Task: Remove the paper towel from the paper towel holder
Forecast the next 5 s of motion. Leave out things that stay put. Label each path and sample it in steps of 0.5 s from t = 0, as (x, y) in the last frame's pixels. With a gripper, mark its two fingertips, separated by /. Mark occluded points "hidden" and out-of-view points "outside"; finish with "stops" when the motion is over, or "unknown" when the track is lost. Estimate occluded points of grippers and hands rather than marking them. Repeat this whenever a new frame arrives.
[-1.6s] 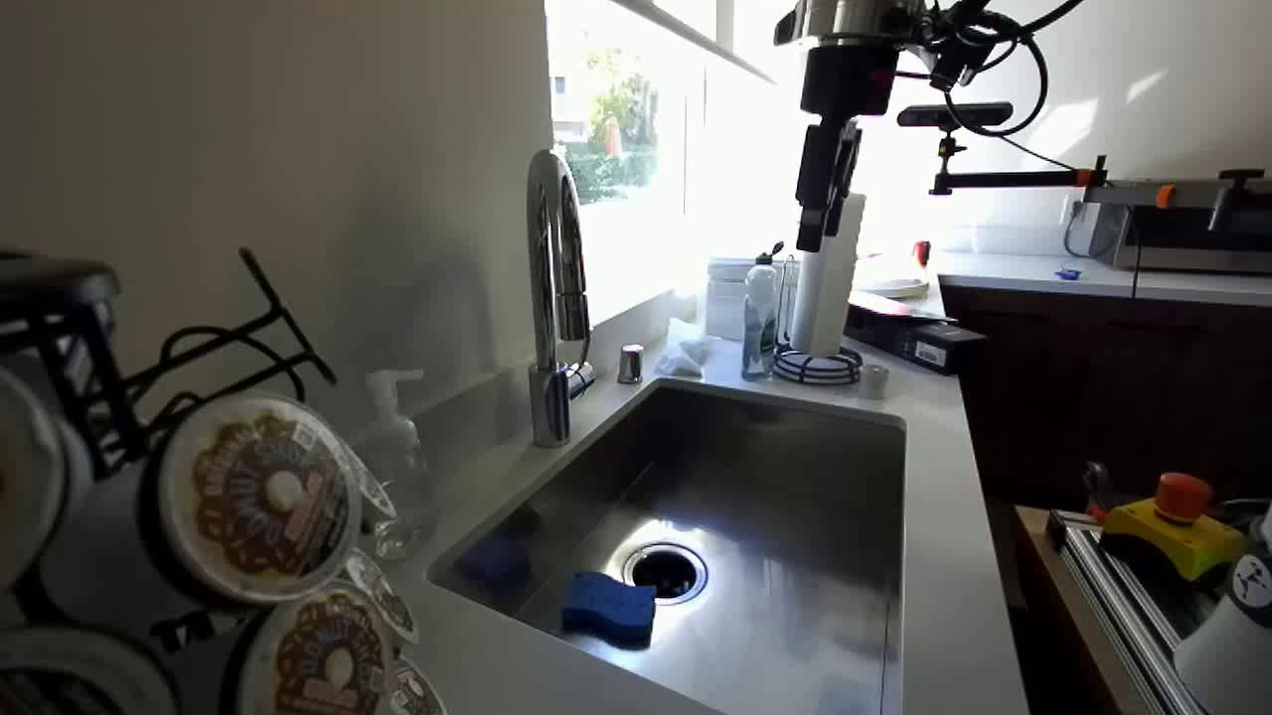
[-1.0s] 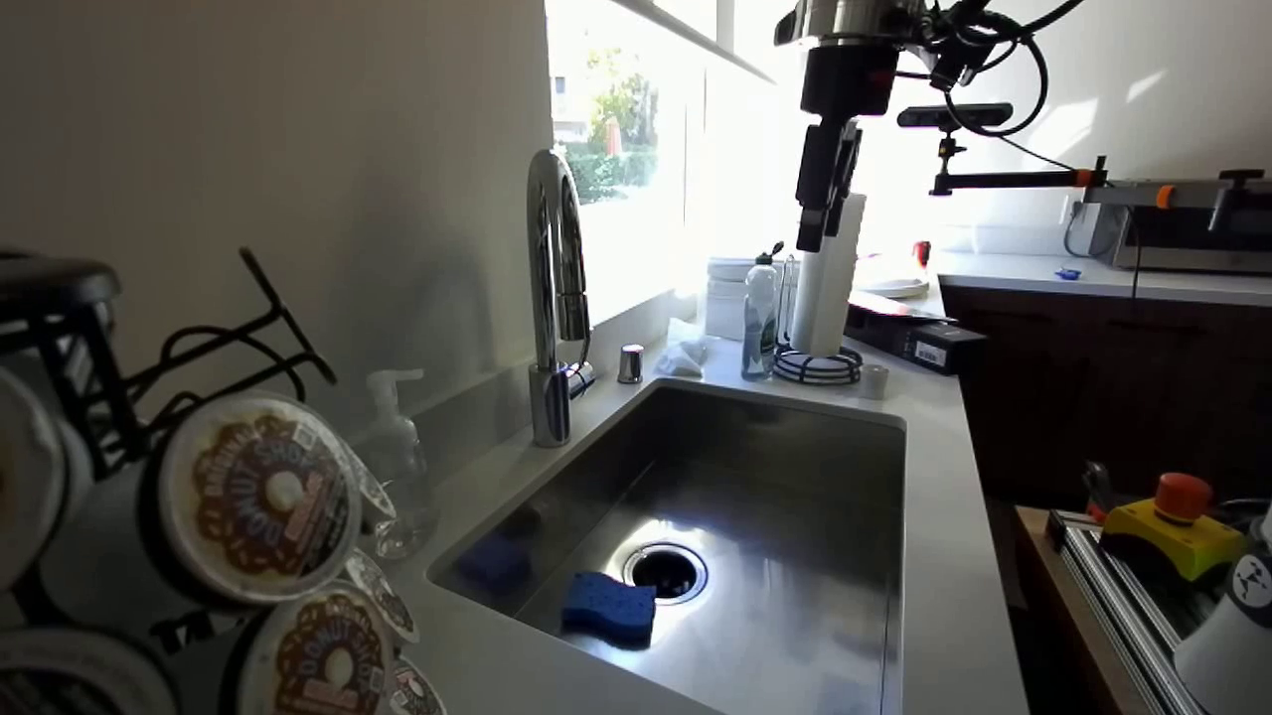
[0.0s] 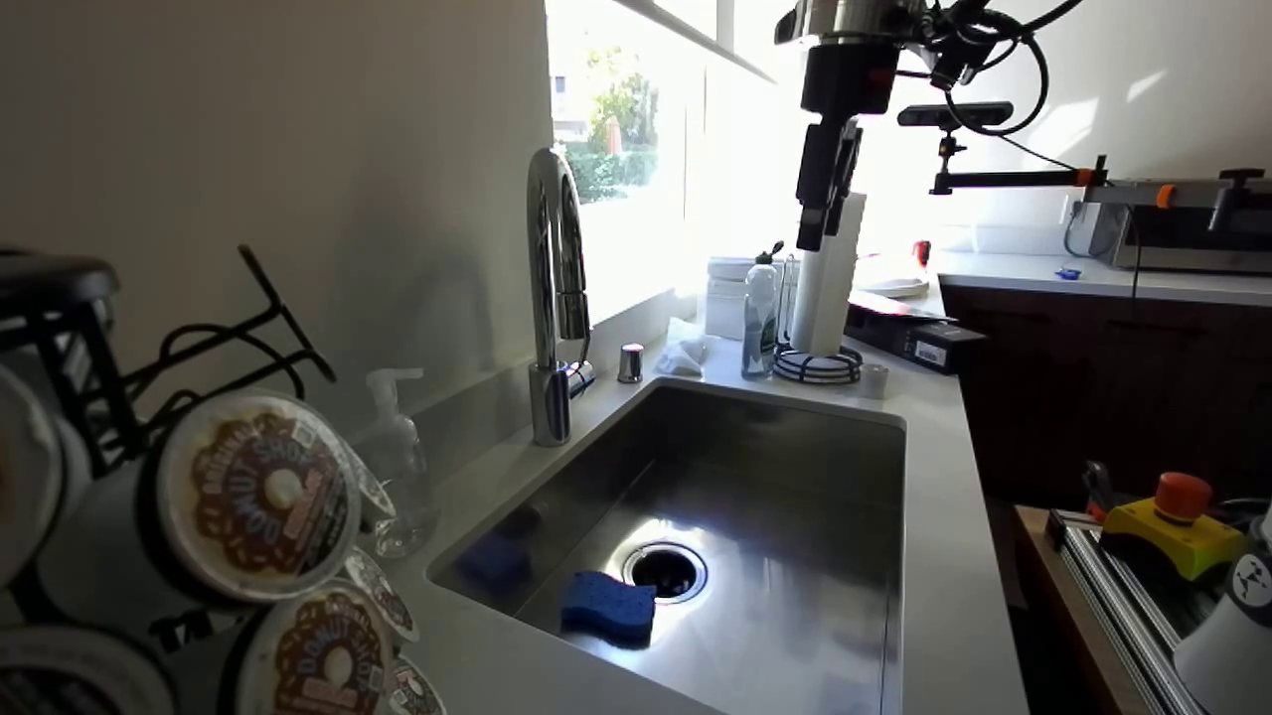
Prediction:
gripper: (824, 235)/(807, 251) (842, 221)/(818, 231) (904, 181)/(867, 178) (934, 171)/(889, 164) (936, 167)/(888, 158) (945, 162)/(893, 144) (924, 171)/(873, 153) (922, 168)/(871, 151) (902, 164)/(854, 154) (890, 170)/(844, 165) (875, 176)/(832, 173)

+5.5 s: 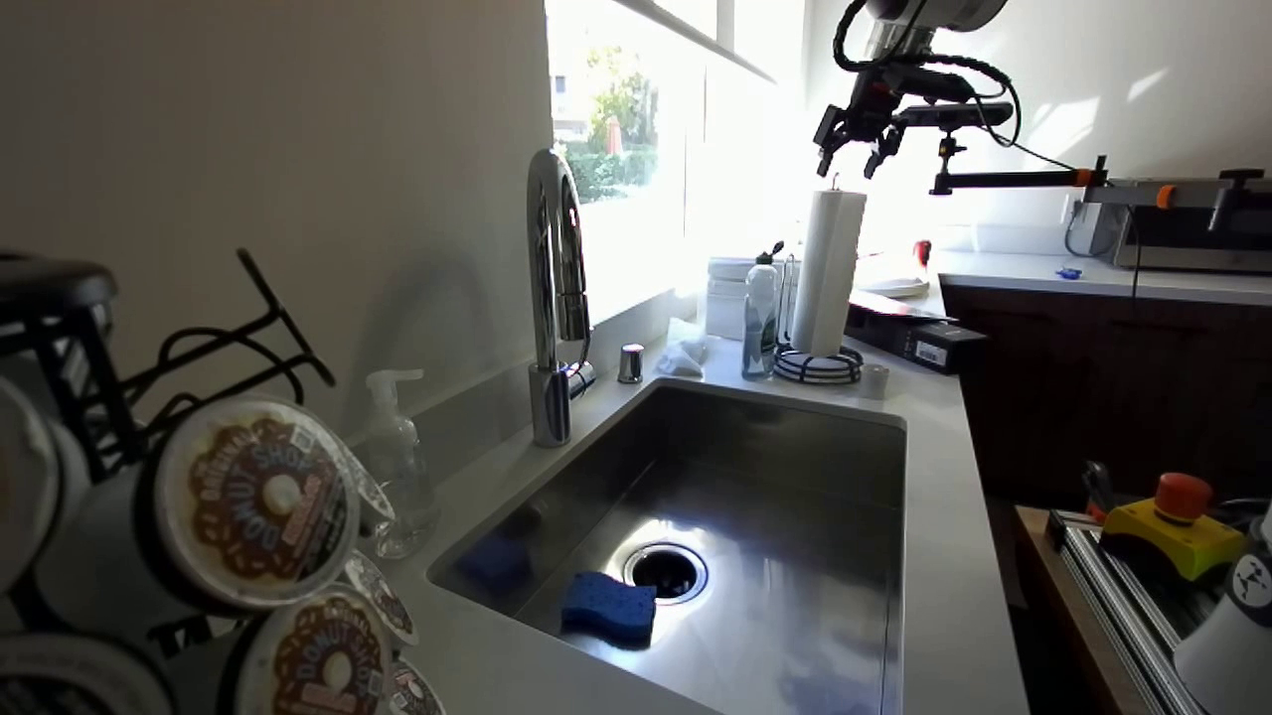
gripper: (866, 178)/(825, 175) (861, 185)/(821, 182) (860, 188)/(819, 185) (860, 187)/(819, 184) (865, 185)/(823, 184) (867, 187)/(824, 186) (866, 190)/(823, 189) (862, 192)/(818, 188) (857, 196)/(813, 189) stops

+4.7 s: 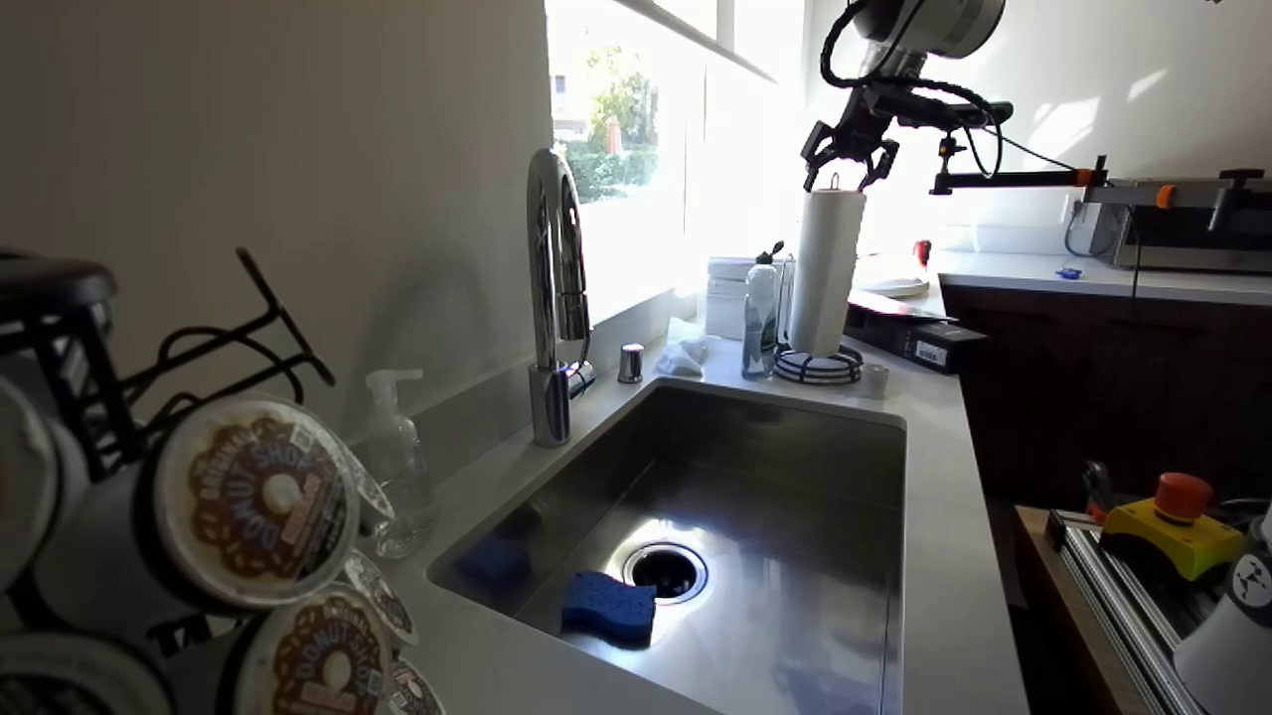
white paper towel roll: (825, 274) (824, 274) (819, 272) (816, 271) (813, 271) (811, 268) (812, 255) (813, 239) (814, 212) (820, 178) (827, 143)
gripper: (854, 200)/(810, 190) (847, 201)/(811, 194) (840, 199)/(816, 194) (834, 199)/(815, 194) (833, 199)/(816, 194) (835, 197)/(818, 192) (834, 183)/(817, 177) (833, 167)/(816, 161) (834, 137)/(817, 131) (839, 100)/(821, 94) (850, 59)/(831, 52)

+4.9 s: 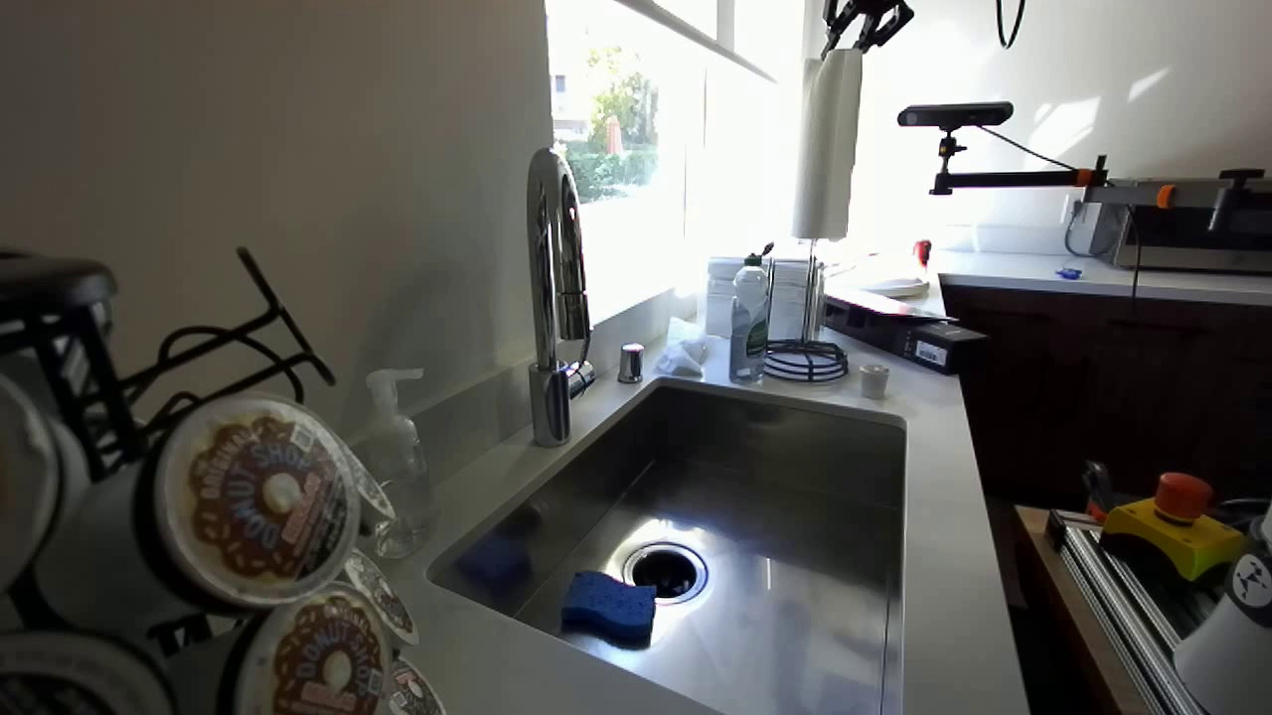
white paper towel roll: (827, 147) (831, 119) (836, 91) (832, 73) (823, 61) (804, 67) (780, 80) (764, 112) (751, 148) (736, 177) (730, 202)
gripper: (848, 65)/(830, 58) (857, 26)/(838, 19) (864, 1)/outside outside outside outside (814, 0)/outside (797, 40)/(782, 29) (781, 80)/(766, 71) (762, 110)/(748, 101) (746, 129)/(731, 121)

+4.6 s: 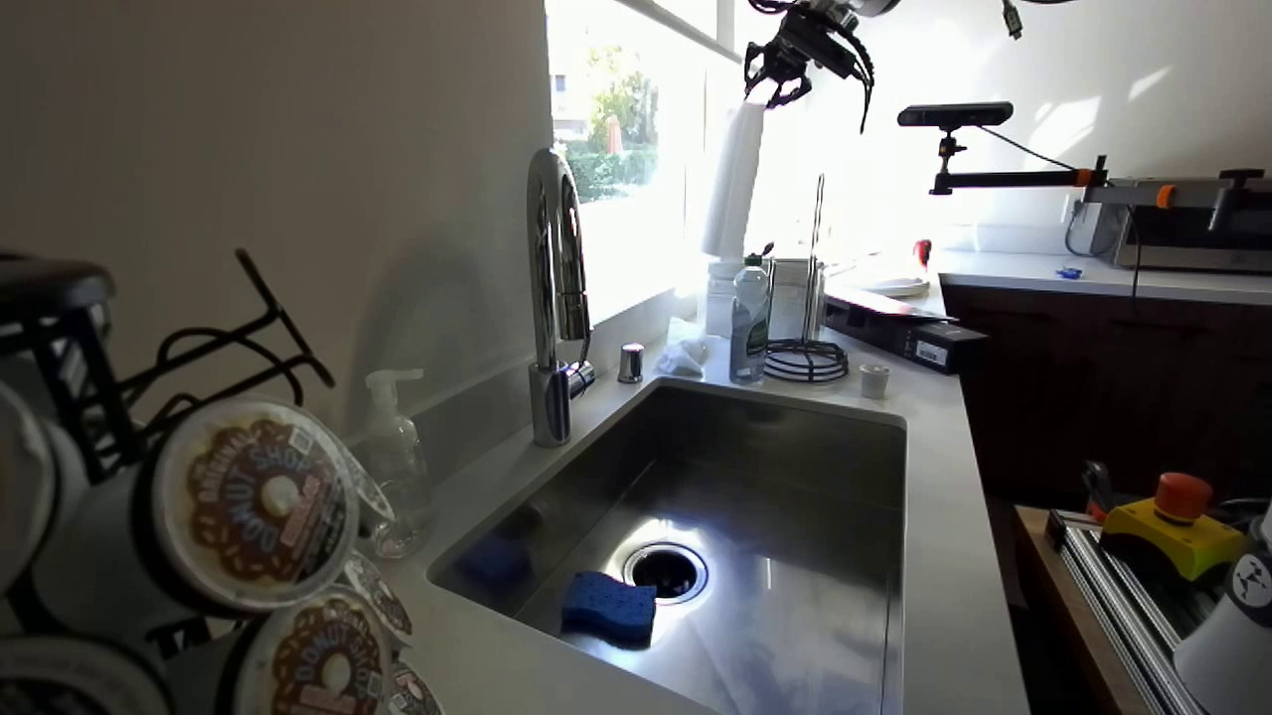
white paper towel roll: (733, 183) (729, 206) (725, 230) (721, 254) (721, 266) (726, 275) stops
gripper: (759, 114)/(744, 105) (744, 133)/(729, 125) (740, 163)/(725, 155) (741, 188)/(726, 182) (740, 204)/(725, 199) (745, 205)/(723, 197) (756, 203)/(718, 189) (760, 188)/(722, 173) (780, 155)/(740, 140) (808, 128)/(765, 114) (847, 118)/(801, 108)

